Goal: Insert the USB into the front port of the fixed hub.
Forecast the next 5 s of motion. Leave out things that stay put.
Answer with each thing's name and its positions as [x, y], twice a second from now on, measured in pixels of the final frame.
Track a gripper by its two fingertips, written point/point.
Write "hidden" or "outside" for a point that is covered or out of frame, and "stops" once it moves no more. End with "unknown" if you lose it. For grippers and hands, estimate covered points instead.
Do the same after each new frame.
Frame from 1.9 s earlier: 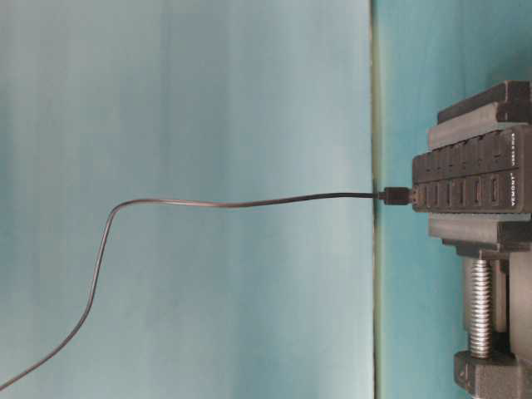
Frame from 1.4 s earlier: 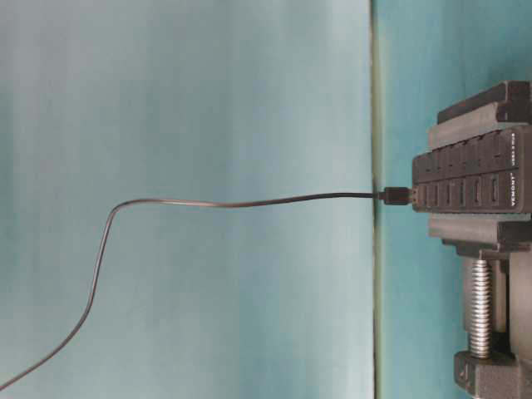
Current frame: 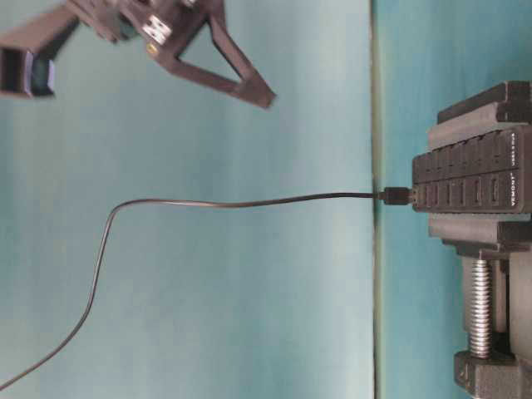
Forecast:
black USB plug with cable: [402, 196] [402, 196] [402, 196] [402, 196] [402, 196] [402, 196] [402, 196] [402, 196] [402, 196] [402, 196] [387, 197]
black robot gripper: [272, 102]/[269, 101] [295, 131]/[293, 129] [319, 159]/[317, 158] [347, 174]/[341, 172] [368, 191]/[358, 189] [385, 197]/[374, 194] [397, 200]/[385, 198] [397, 199]/[388, 198] [390, 198]/[386, 197] [388, 198]/[386, 197] [374, 200]/[371, 198]

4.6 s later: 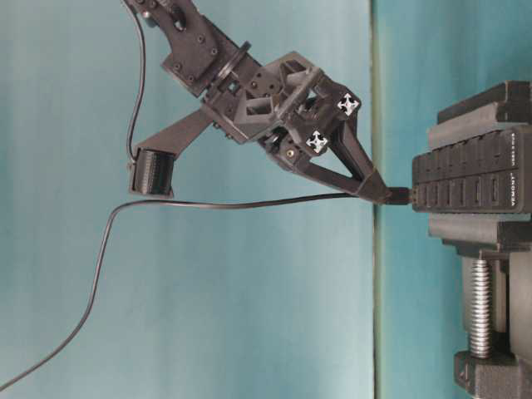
black USB plug with cable: [402, 196] [383, 197] [365, 196] [349, 191] [343, 192] [352, 189] [392, 187] [424, 186] [439, 186] [457, 189] [463, 192]
black robot gripper: [388, 198]/[386, 197] [370, 200]/[368, 198] [351, 199]/[348, 197] [330, 195]/[329, 192] [319, 195]/[321, 191] [325, 193]/[328, 189] [365, 191]/[367, 188] [399, 191]/[400, 187] [414, 190]/[413, 187] [434, 194]/[431, 190] [439, 197]/[436, 193]

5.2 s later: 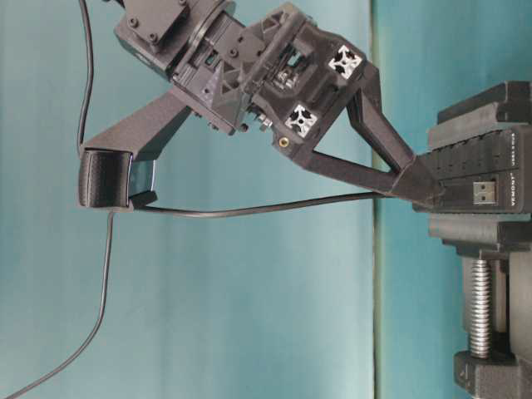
black USB plug with cable: [465, 193] [465, 192] [465, 190] [468, 190] [473, 191] [475, 191] stops
black robot gripper: [441, 199]/[437, 195] [442, 197]/[438, 193] [442, 195]/[439, 191] [445, 196]/[441, 192] [452, 199]/[448, 194] [455, 199]/[451, 194] [458, 199]/[453, 194] [461, 198]/[456, 193] [464, 196]/[459, 192] stops

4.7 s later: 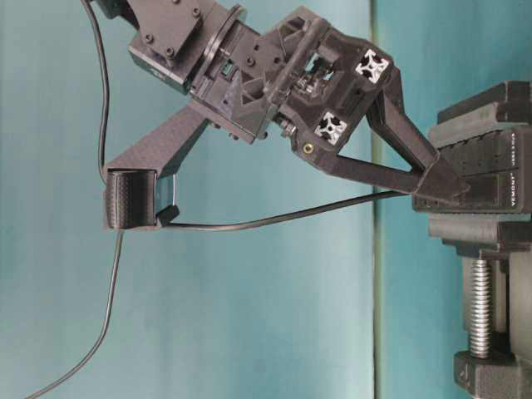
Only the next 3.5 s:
black robot gripper: [465, 195]/[460, 191] [465, 195]/[460, 191] [469, 189]/[461, 186] [472, 182]/[461, 180] [475, 176]/[461, 175] [433, 140]/[422, 143] [403, 123]/[390, 126] [391, 102]/[378, 107]

